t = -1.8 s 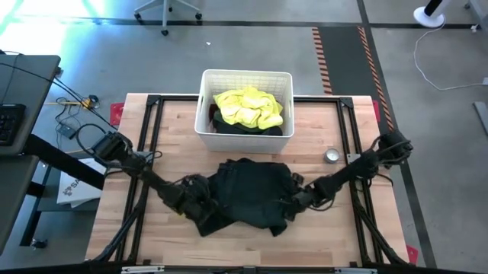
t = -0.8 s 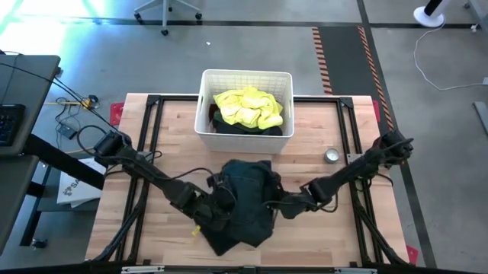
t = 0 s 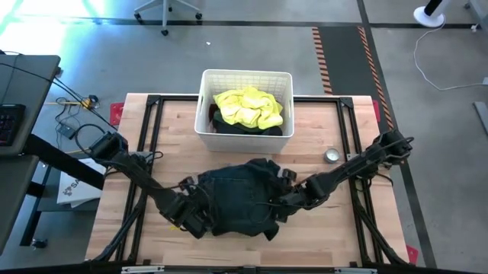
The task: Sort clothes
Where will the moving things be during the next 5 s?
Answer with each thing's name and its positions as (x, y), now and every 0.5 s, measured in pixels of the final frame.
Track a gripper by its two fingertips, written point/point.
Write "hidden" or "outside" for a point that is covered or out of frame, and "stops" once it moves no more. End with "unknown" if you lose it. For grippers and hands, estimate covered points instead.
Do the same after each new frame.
dark denim jeans: (241, 199) (246, 199) (243, 197) (247, 192) (243, 184) (218, 125) (218, 92) (231, 102) (238, 110) stops
left gripper: (218, 205)/(215, 213) (210, 202)/(202, 220) (230, 197)/(224, 211) (246, 183)/(244, 193) (244, 181)/(243, 184) (210, 131)/(211, 135) (211, 80)/(212, 84) (226, 87)/(224, 90) (224, 97)/(215, 107) (210, 125)/(207, 130) (201, 151)/(200, 154)
right gripper: (261, 208)/(264, 214) (266, 209)/(269, 215) (258, 193)/(262, 204) (252, 177)/(252, 186) (249, 177)/(249, 181) (234, 114)/(234, 118) (240, 65)/(240, 69) (264, 72)/(265, 76) (288, 83)/(296, 93) (260, 94)/(265, 100) (232, 100)/(235, 104)

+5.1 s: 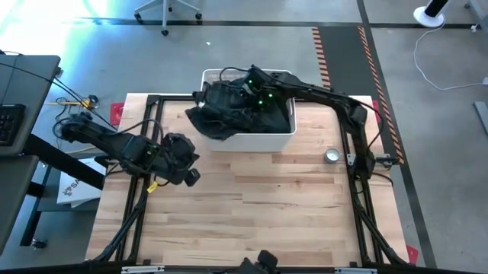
dark denim jeans: (239, 110) (243, 109) (245, 109) (246, 110) (247, 110) (246, 110) (250, 110) stops
left gripper: (200, 156)/(198, 158) (211, 134)/(210, 137) (222, 123)/(220, 125) (233, 119)/(230, 121) (233, 113)/(231, 116) (214, 103)/(213, 105) (212, 113)/(210, 115) (196, 108)/(195, 110) (187, 120)/(186, 122) (181, 133)/(180, 135) (191, 146)/(190, 148)
right gripper: (227, 100)/(230, 104) (242, 102)/(246, 106) (251, 109)/(256, 112) (257, 119)/(261, 121) (258, 110)/(262, 113) (242, 115)/(246, 118) (266, 107)/(269, 112) (304, 103)/(302, 115) (307, 124)/(307, 135) (309, 141)/(310, 151) (308, 144)/(309, 155)

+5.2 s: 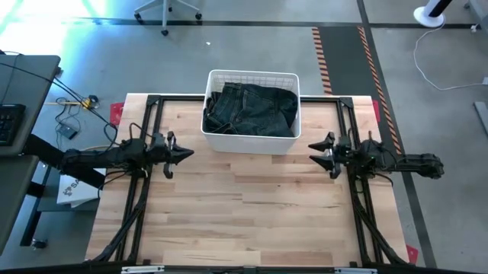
right gripper: (308, 145)/(309, 157) (306, 149)/(307, 160) (306, 154)/(308, 164) stops

